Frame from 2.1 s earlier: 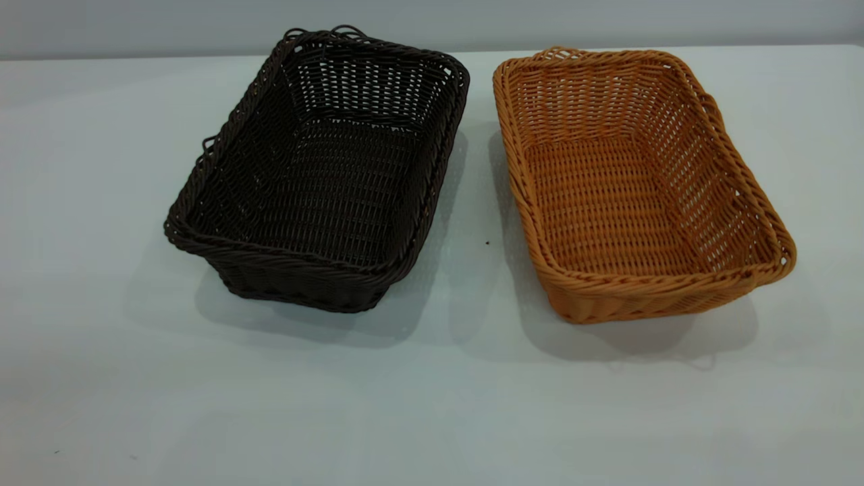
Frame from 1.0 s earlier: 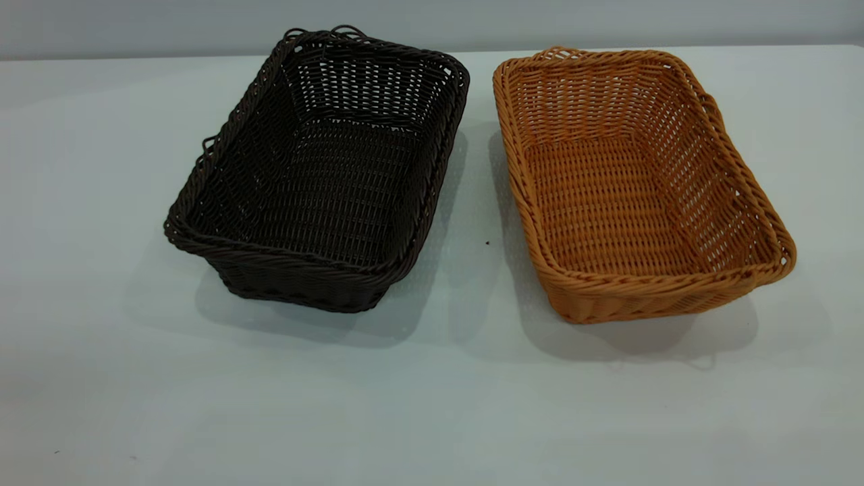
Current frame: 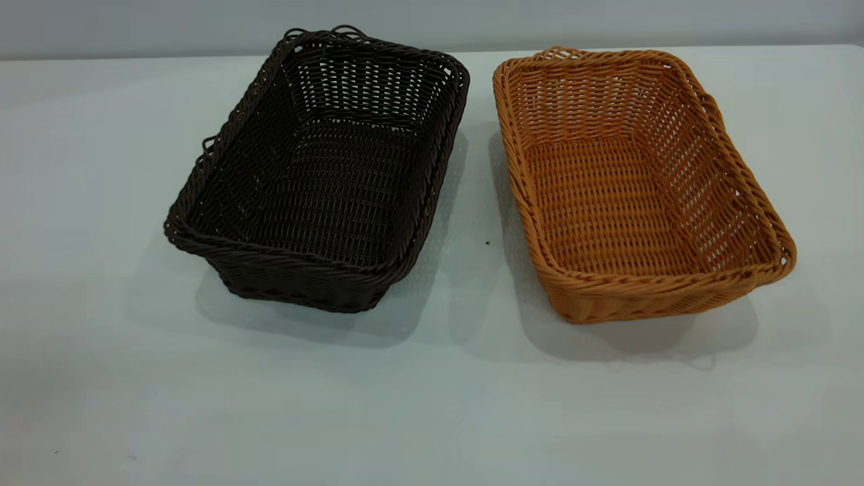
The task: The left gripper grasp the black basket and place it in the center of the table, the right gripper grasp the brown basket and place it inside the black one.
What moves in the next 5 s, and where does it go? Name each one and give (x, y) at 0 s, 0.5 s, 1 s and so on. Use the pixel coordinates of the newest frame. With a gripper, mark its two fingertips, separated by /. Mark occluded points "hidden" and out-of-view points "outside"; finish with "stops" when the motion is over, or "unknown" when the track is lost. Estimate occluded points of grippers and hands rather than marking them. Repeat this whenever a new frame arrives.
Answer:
black wicker basket: (321, 173) (321, 173) (321, 173) (321, 173) (321, 173) (322, 176) (323, 183) (314, 184) (326, 193) (382, 221) (408, 225)
brown wicker basket: (635, 185) (635, 185) (635, 185) (635, 185) (635, 185) (632, 182) (625, 175) (634, 99) (645, 24) hidden hidden
robot's left gripper: outside outside outside outside outside/(42, 59) (183, 120)/(224, 119) (262, 178)/(283, 179) (237, 161)/(244, 163) (347, 154)/(349, 160) (410, 168)/(410, 175) (422, 120)/(426, 163)
robot's right gripper: outside outside (752, 167)/(817, 249) (604, 214)/(636, 295) (603, 273)/(634, 337) (609, 287)/(639, 347) (609, 296)/(629, 335) (664, 208)/(669, 220) (699, 39)/(705, 53) outside outside

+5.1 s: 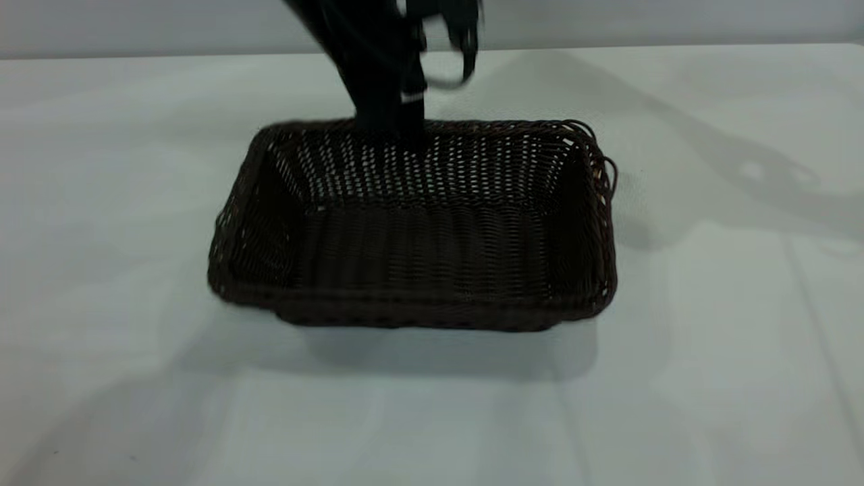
brown wicker basket: hidden (635, 3) (379, 105) (406, 162) (420, 187) stops
robot's left gripper: (422, 96)/(426, 141) outside outside outside outside outside outside outside outside outside outside
robot's right gripper: outside outside (563, 139)/(575, 144) (564, 214)/(580, 218) (561, 177)/(622, 188) outside outside outside outside outside outside

